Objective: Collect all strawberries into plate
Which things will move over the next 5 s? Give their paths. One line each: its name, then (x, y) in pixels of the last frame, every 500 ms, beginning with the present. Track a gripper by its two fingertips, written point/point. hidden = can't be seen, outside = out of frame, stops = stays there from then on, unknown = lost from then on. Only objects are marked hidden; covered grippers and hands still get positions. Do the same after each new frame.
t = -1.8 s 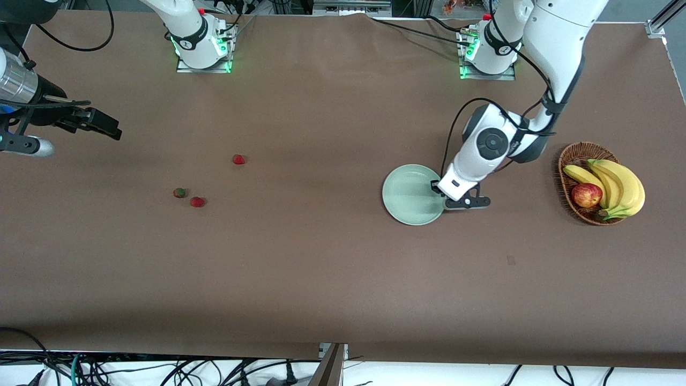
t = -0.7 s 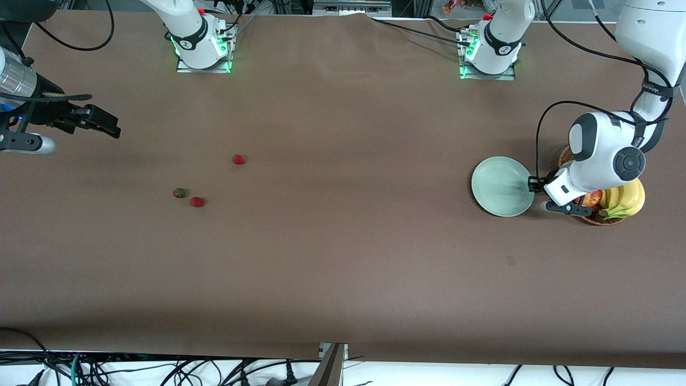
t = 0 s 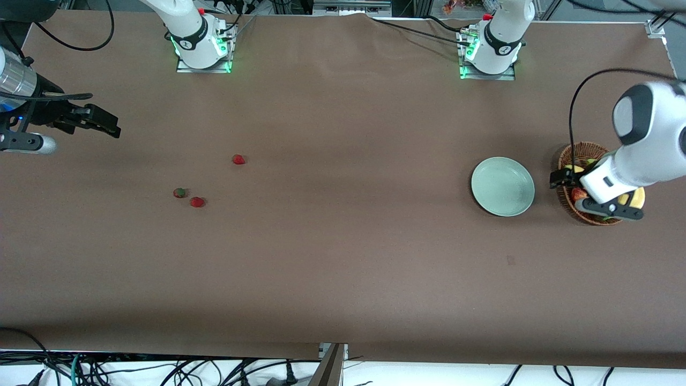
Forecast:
red strawberry: (238, 160) (238, 160) (238, 160) hidden hidden hidden (239, 161) (240, 161) (242, 167) (276, 177) (342, 185)
robot's left gripper: (552, 185)/(586, 192) (574, 146)/(617, 155) (561, 138)/(603, 148) (557, 138)/(600, 145) stops
robot's right gripper: (76, 130)/(117, 134) (80, 130)/(121, 133) (109, 133)/(148, 135) (155, 152)/(188, 153) (204, 156)/(233, 160) (215, 161)/(241, 166) (226, 155)/(249, 160) (232, 157)/(248, 161) (236, 161)/(246, 164) (262, 180)/(273, 184) (339, 185)/(348, 190)

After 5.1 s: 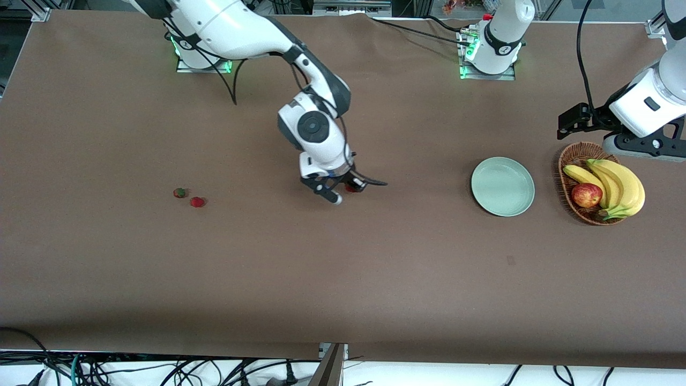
red strawberry: (352, 187) hidden (363, 162) (363, 162) (363, 162) hidden hidden hidden hidden hidden hidden
robot's left gripper: (559, 135)/(602, 141) (555, 136)/(597, 142) (530, 148)/(569, 154) (435, 157)/(469, 158) (369, 162)/(398, 158) (357, 165)/(384, 158) (353, 157)/(372, 151) (360, 160)/(369, 157) (369, 171)/(377, 168) (429, 183)/(438, 180) (512, 184)/(521, 183)
robot's right gripper: (348, 184)/(357, 190) (371, 170)/(384, 179) (309, 180)/(333, 195) (223, 194)/(252, 204) (182, 199)/(211, 205) (181, 198)/(205, 203) (186, 198)/(206, 202) (192, 200)/(205, 202) (200, 199)/(212, 201) (236, 200)/(247, 203) (314, 190)/(325, 195)

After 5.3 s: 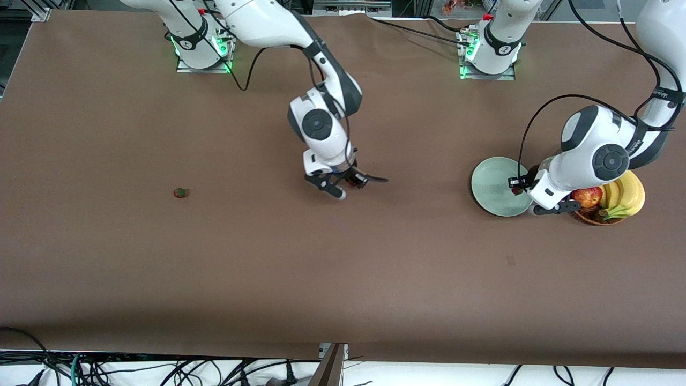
robot's left gripper: (510, 185)/(519, 184) (501, 184)/(524, 182) (463, 182)/(492, 178) (379, 168)/(407, 161) (350, 178)/(376, 169) (352, 189)/(376, 179) (353, 183)/(367, 177) (368, 186)/(376, 181) (436, 191)/(446, 186) (488, 187)/(497, 184) (499, 188)/(514, 184)
robot's right gripper: (350, 179)/(360, 185) (345, 174)/(366, 187) (256, 189)/(283, 201) (172, 193)/(202, 196) (157, 189)/(182, 191) (164, 191)/(186, 193) (169, 194)/(186, 195) (171, 194)/(182, 194) (193, 205)/(203, 206) (263, 206)/(273, 210) (334, 191)/(344, 197)

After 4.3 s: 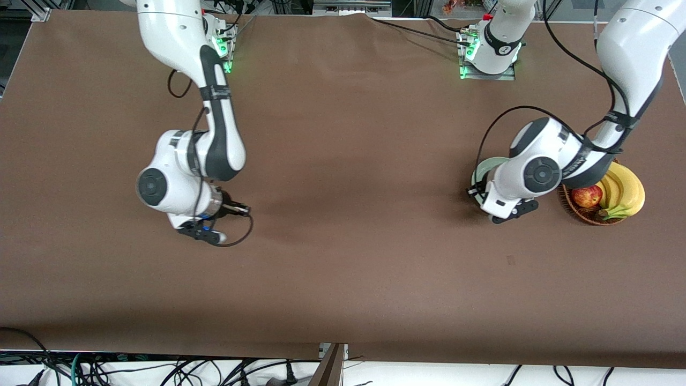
robot's left gripper: (474, 188)/(484, 184) (501, 188)/(512, 185) (495, 188)/(522, 182) (483, 188)/(512, 184) (413, 172)/(443, 168) (346, 149)/(374, 145) (335, 155)/(362, 151) (340, 160)/(367, 157) (346, 159)/(359, 157) (354, 166)/(362, 164) (436, 188)/(445, 185)
robot's right gripper: (239, 208)/(249, 211) (313, 198)/(322, 203) (350, 182)/(366, 192) (311, 183)/(336, 200) (216, 181)/(247, 196) (170, 174)/(203, 188) (117, 164)/(152, 174) (89, 126)/(126, 134) (92, 123)/(130, 130) stops

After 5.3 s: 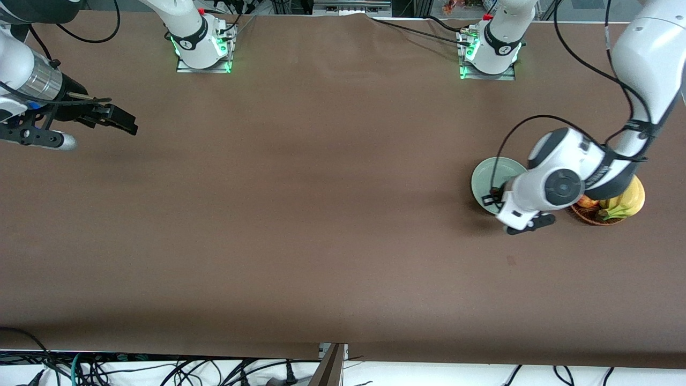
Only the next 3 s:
robot's left gripper: (488, 197)/(497, 194) (500, 191)/(512, 189) (504, 193)/(535, 190) (555, 180)/(593, 180) (560, 165)/(600, 172) (565, 148)/(609, 153) (564, 146)/(608, 151)

